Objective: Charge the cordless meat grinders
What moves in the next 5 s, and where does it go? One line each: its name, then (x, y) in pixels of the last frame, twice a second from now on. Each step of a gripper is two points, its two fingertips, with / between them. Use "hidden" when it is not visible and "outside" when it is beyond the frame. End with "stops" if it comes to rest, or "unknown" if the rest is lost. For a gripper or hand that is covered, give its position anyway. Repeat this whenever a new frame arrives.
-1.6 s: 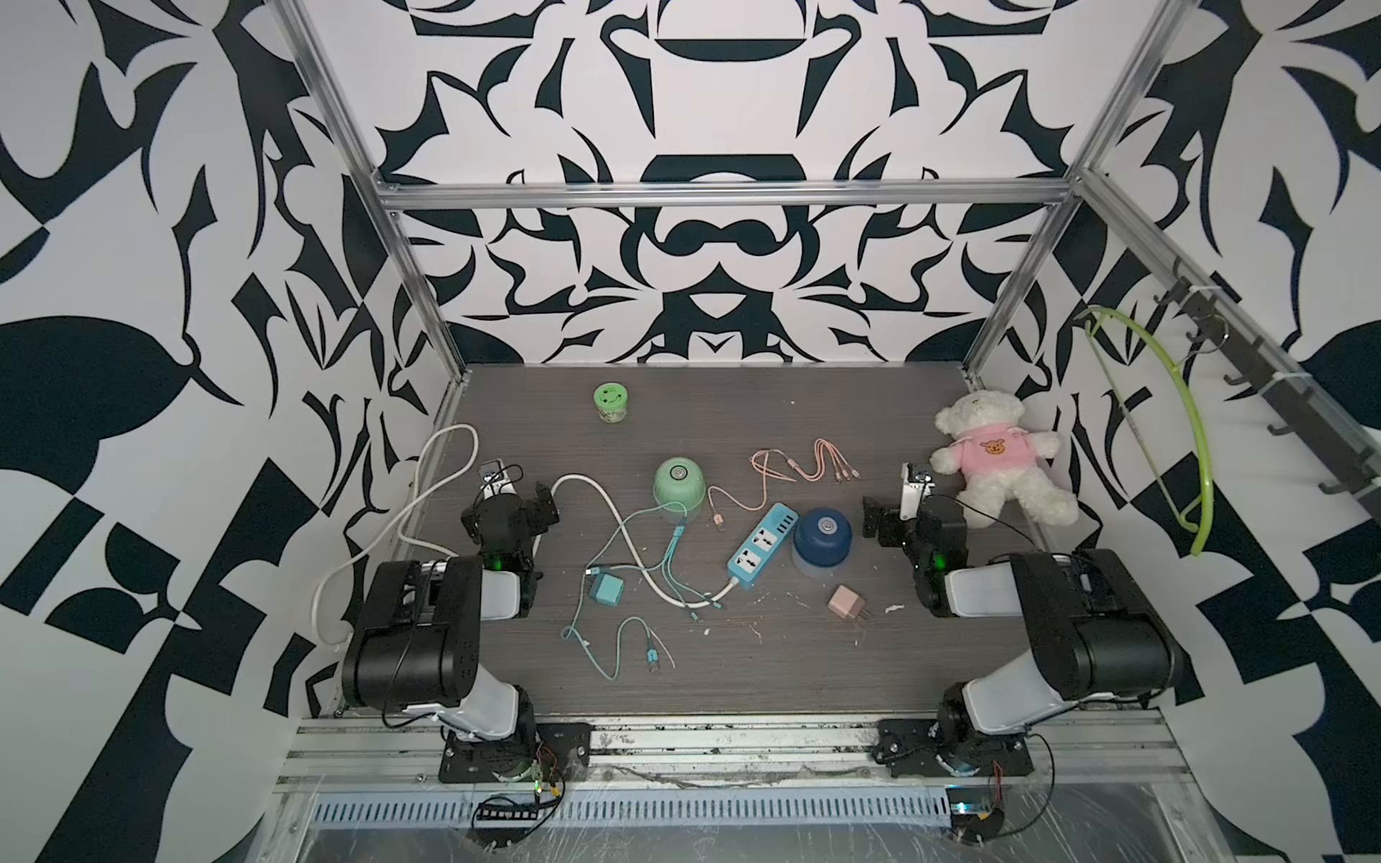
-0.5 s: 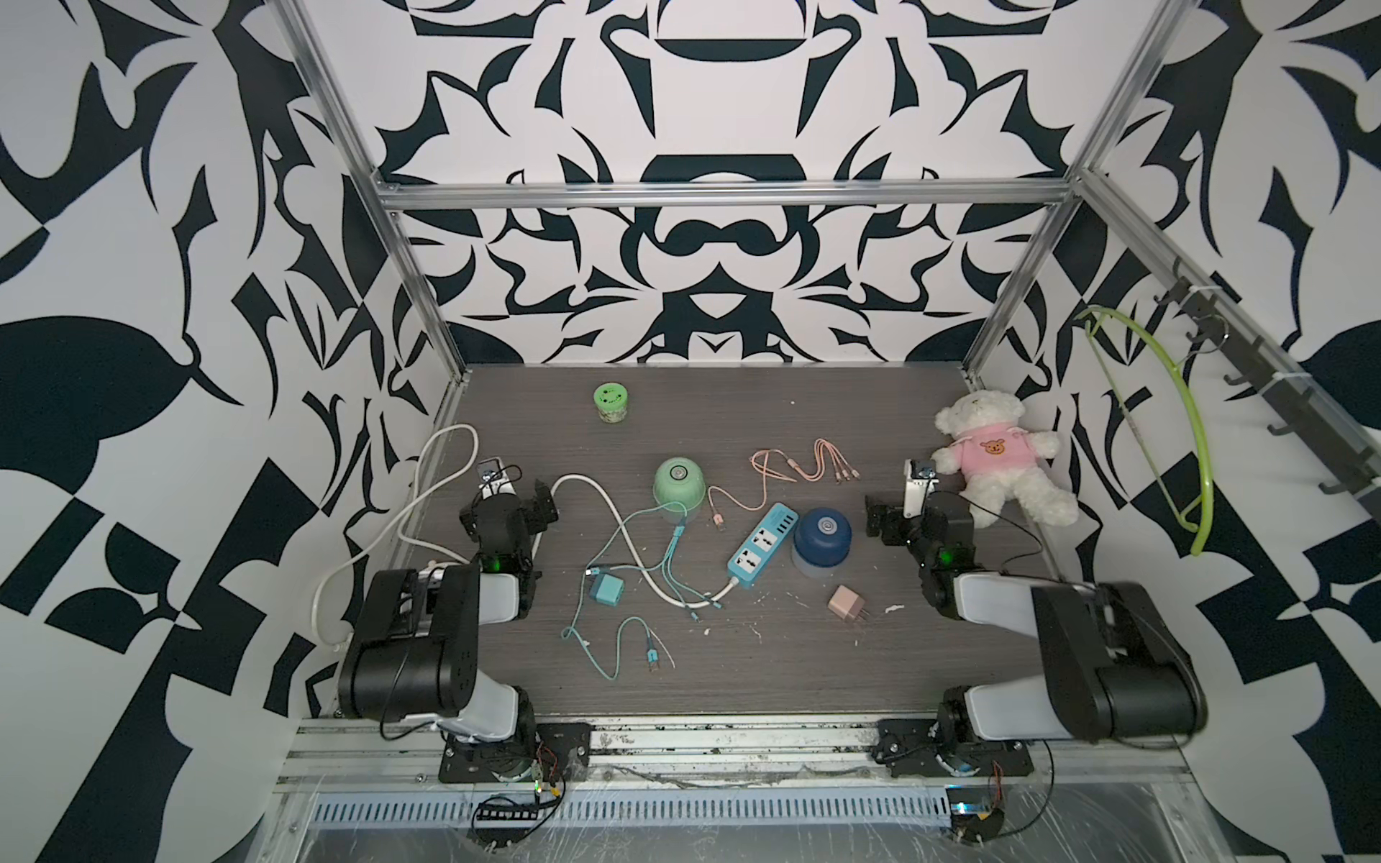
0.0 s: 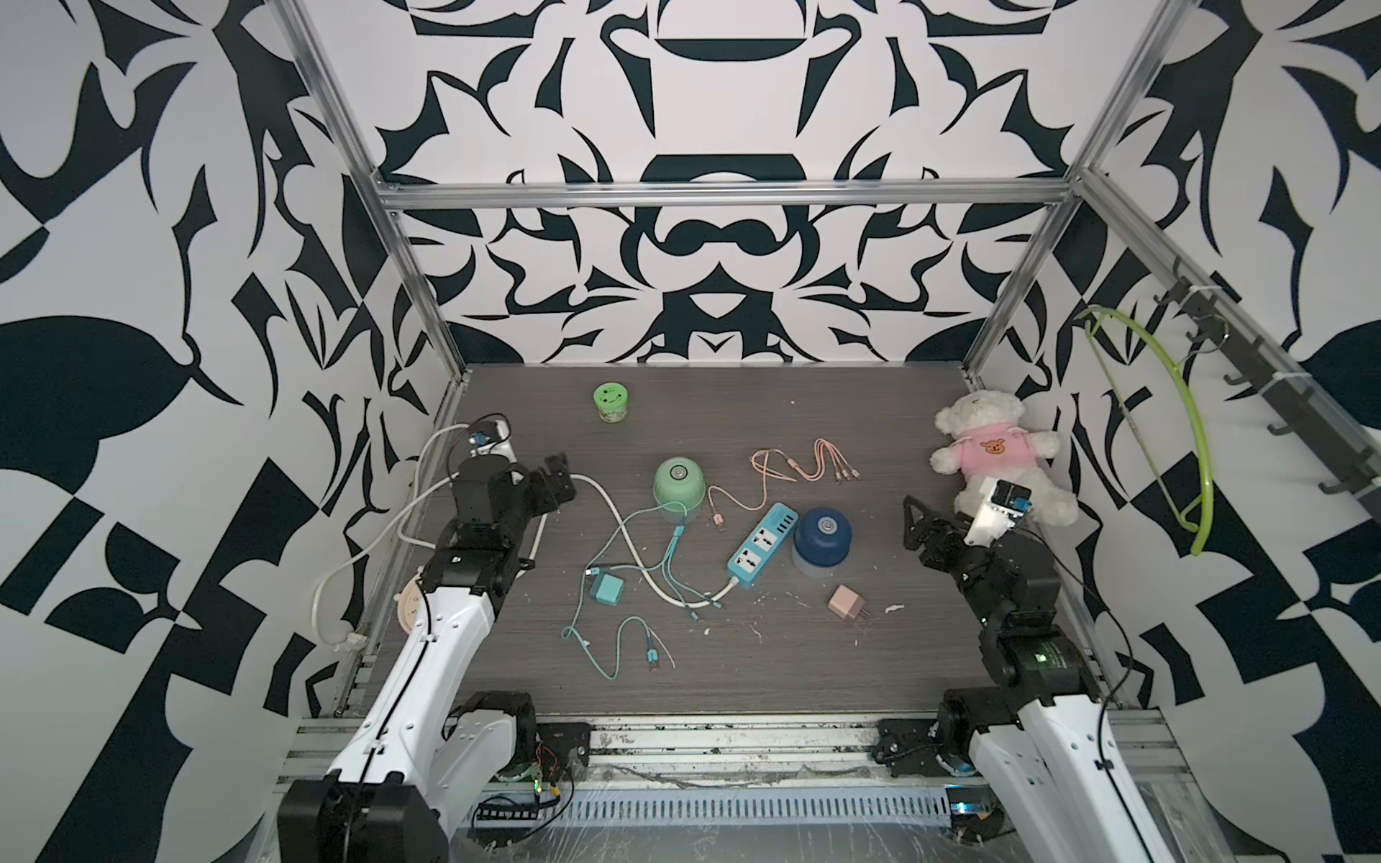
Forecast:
teal charger plug: (608, 589) hidden hidden (611, 589) (614, 586) (621, 567) (632, 536) (641, 521) (646, 520) hidden hidden
left gripper: (539, 460)/(563, 455) (561, 532)/(585, 519) (583, 605)/(606, 583) (593, 609)/(615, 586) (601, 601)/(616, 579) (615, 580)/(623, 555) (626, 551)/(631, 521) (636, 536)/(639, 506) (641, 536)/(643, 505) (601, 570)/(609, 531) (571, 596)/(584, 552)
right gripper: (908, 498)/(928, 513) (899, 512)/(915, 532) (889, 526)/(902, 551) (888, 528)/(901, 554) (888, 523)/(901, 550) (847, 515)/(862, 544) (725, 527)/(741, 552) (651, 518)/(661, 541) (637, 511)/(643, 532) (694, 518)/(701, 537) (735, 530)/(747, 549)

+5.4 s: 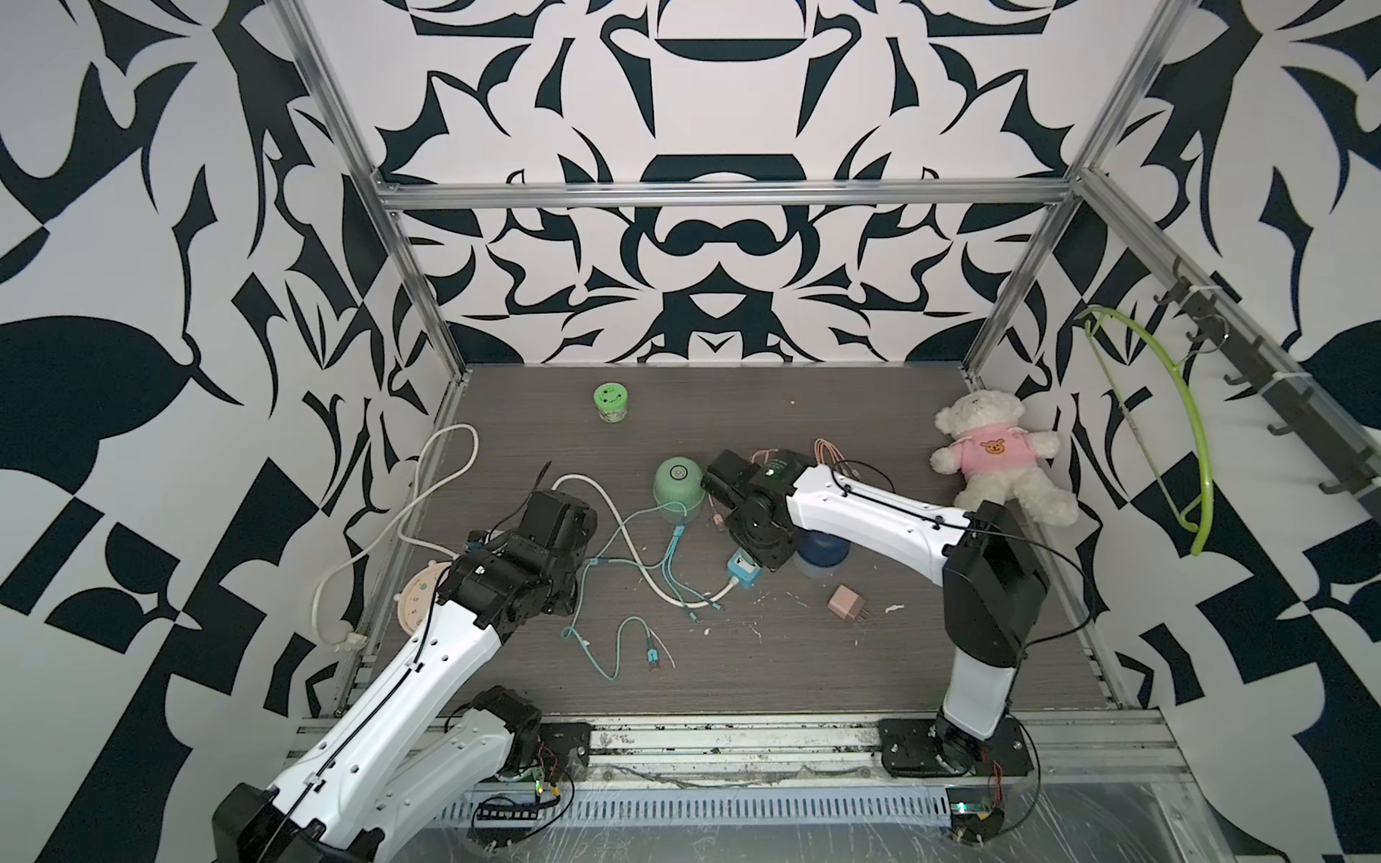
left gripper: (567, 604)/(580, 559) (567, 606)/(580, 561) (564, 609)/(577, 564) (559, 615)/(572, 570) (556, 619)/(569, 574) (555, 621)/(567, 576) (556, 617)/(574, 569) (566, 600)/(600, 544) (585, 577)/(634, 520) stops
right gripper: (740, 542)/(757, 559) (735, 545)/(756, 561) (734, 546)/(755, 561) (735, 546)/(757, 560) (736, 546)/(757, 559) (738, 540)/(762, 556) (754, 523)/(781, 545) (784, 507)/(801, 532) (781, 496)/(799, 515) (752, 477)/(770, 487) (755, 470)/(766, 479)

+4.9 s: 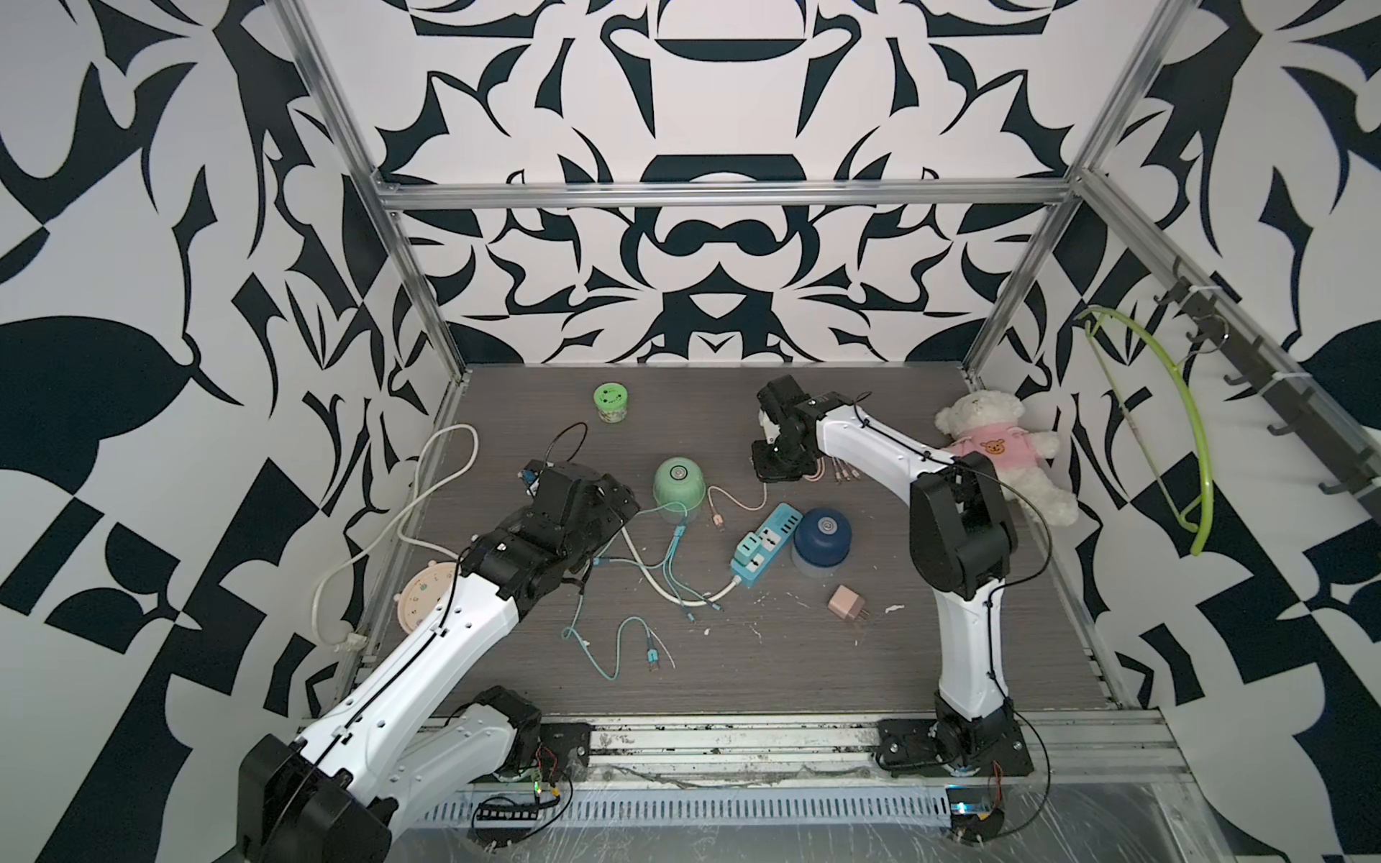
pink multi-head charging cable: (785, 472) (785, 472) (770, 460) (751, 449) (751, 449) (751, 451) (744, 447) (744, 448) (744, 450) (744, 460) (748, 470)
left gripper: (589, 572)/(637, 513) (600, 559)/(643, 507) (684, 503)/(688, 477) (714, 507)/(725, 490) (724, 503)/(733, 492) (727, 499)/(732, 492) (727, 467)/(730, 461) (741, 456)/(741, 450) (746, 452)/(746, 445) (741, 451)/(740, 432) (740, 449)/(734, 428)
right gripper: (755, 470)/(768, 481) (753, 468)/(760, 475) (768, 429)/(773, 436) (764, 401)/(768, 408) (758, 399)/(763, 406) (754, 401)/(758, 407) (770, 448)/(780, 463) (763, 465)/(763, 485) (761, 466)/(761, 482) (762, 463)/(763, 471) (758, 453)/(760, 460)

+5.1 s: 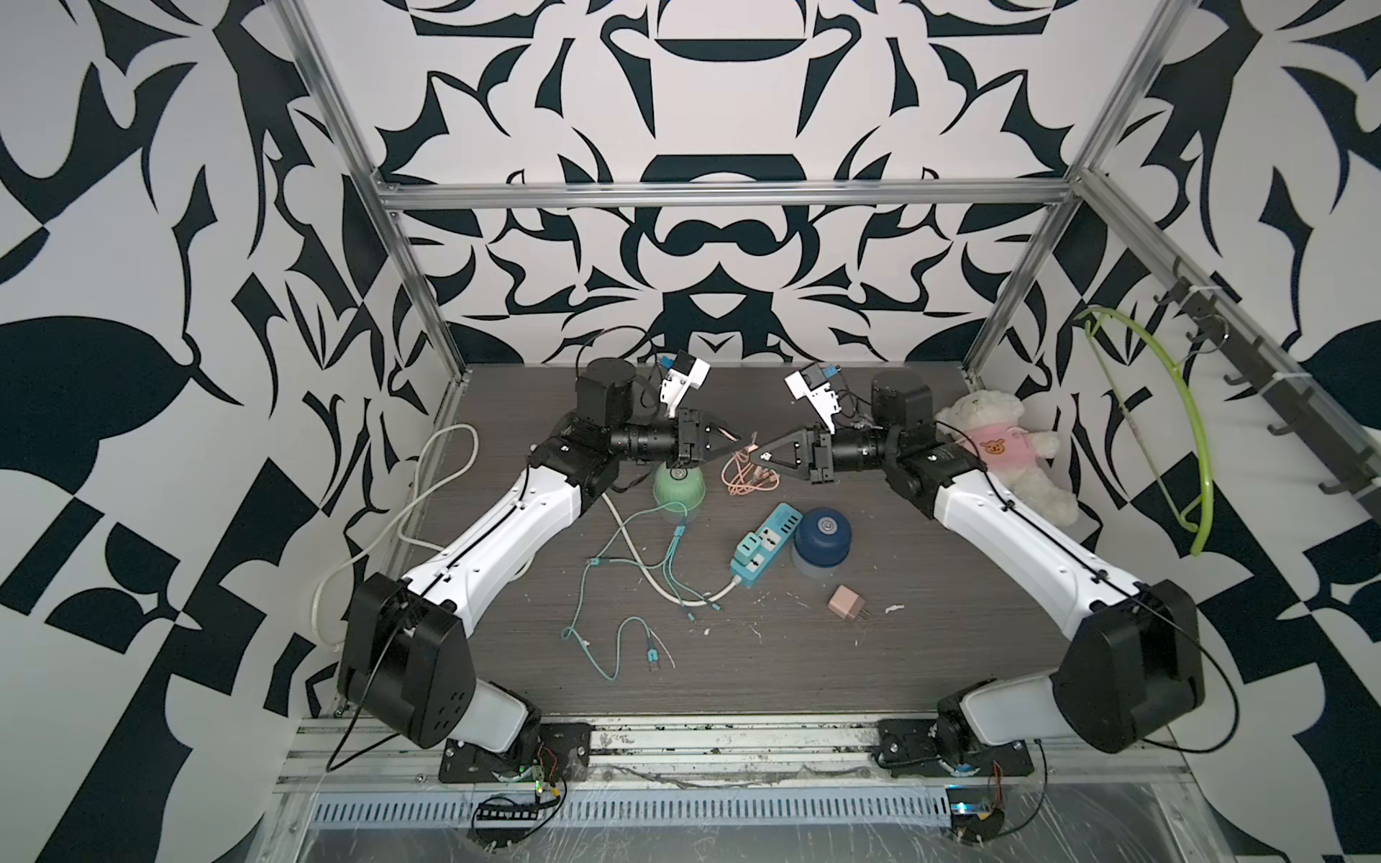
pink multi-head charging cable: (749, 472) (747, 501) (739, 510) (740, 512) (740, 513) (740, 513) (740, 513) (740, 513) hidden (740, 513) (740, 513)
left gripper: (740, 449)/(734, 427) (735, 454)/(732, 438) (730, 485)/(733, 477) (731, 529)/(737, 523) (712, 538)/(718, 533) (717, 552)/(723, 548) (722, 556)/(729, 552) (725, 560)/(731, 556) (730, 554)/(737, 550) (733, 525)/(740, 519) (730, 530)/(737, 523)
right gripper: (757, 451)/(760, 457) (762, 448)/(767, 459) (807, 461)/(813, 472) (842, 485)/(849, 496) (845, 491)/(852, 502) (850, 496)/(856, 506) (850, 500)/(857, 511) (854, 502)/(860, 513) (851, 508)/(857, 519) (829, 523)/(838, 534) (842, 528)/(848, 542)

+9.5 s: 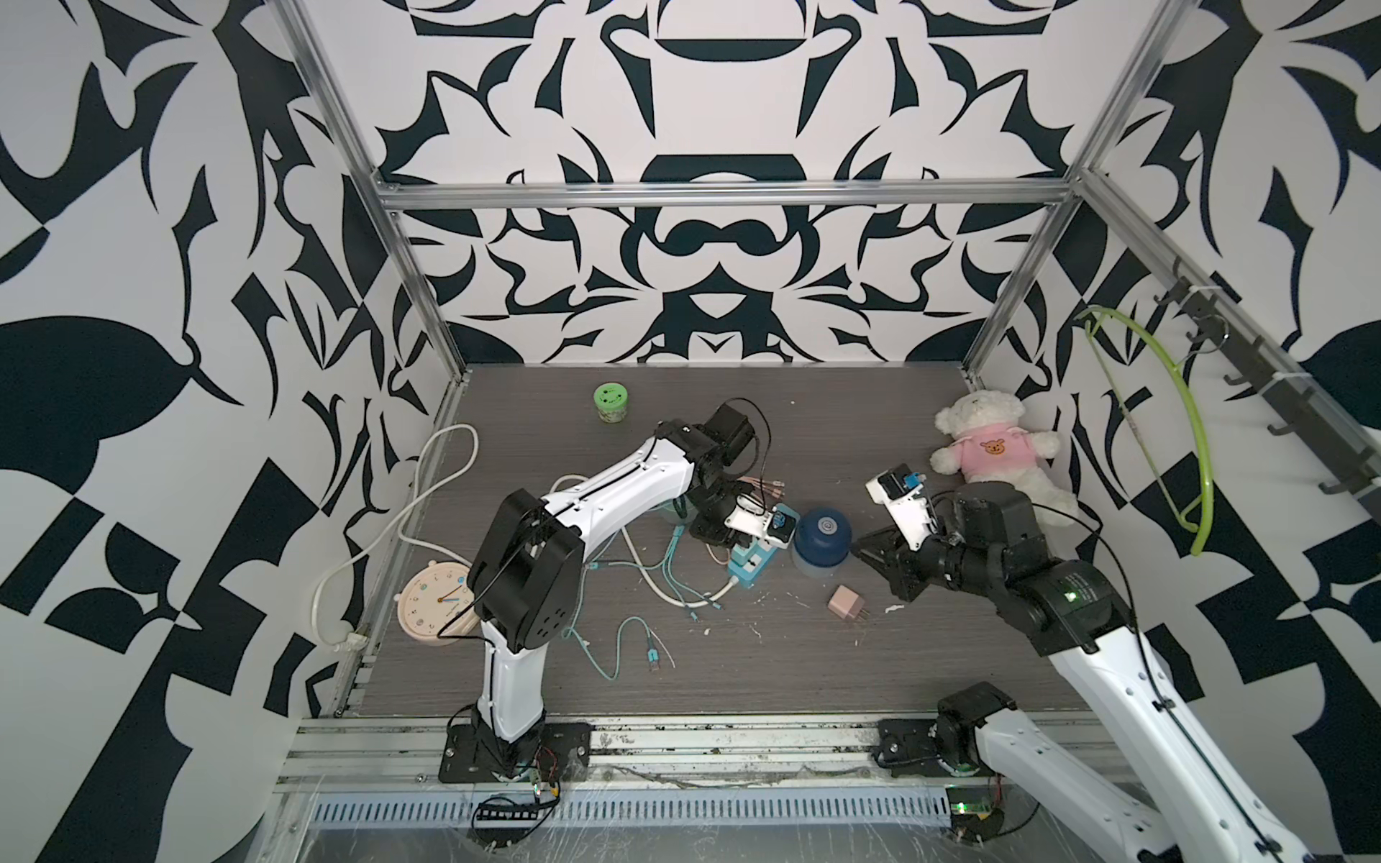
left gripper: (732, 548)/(738, 542) (731, 554)/(740, 544) (730, 560)/(741, 547) (724, 565)/(739, 550) (710, 557)/(729, 541) (692, 494)/(715, 472) (670, 438)/(700, 422) (659, 409)/(689, 400) stops
right gripper: (850, 539)/(855, 552) (850, 540)/(855, 553) (850, 541)/(855, 554) (851, 542)/(855, 554) (843, 532)/(848, 545) (796, 487)/(805, 499) (765, 466)/(778, 476) (759, 475)/(774, 484) (754, 478)/(769, 489) stops

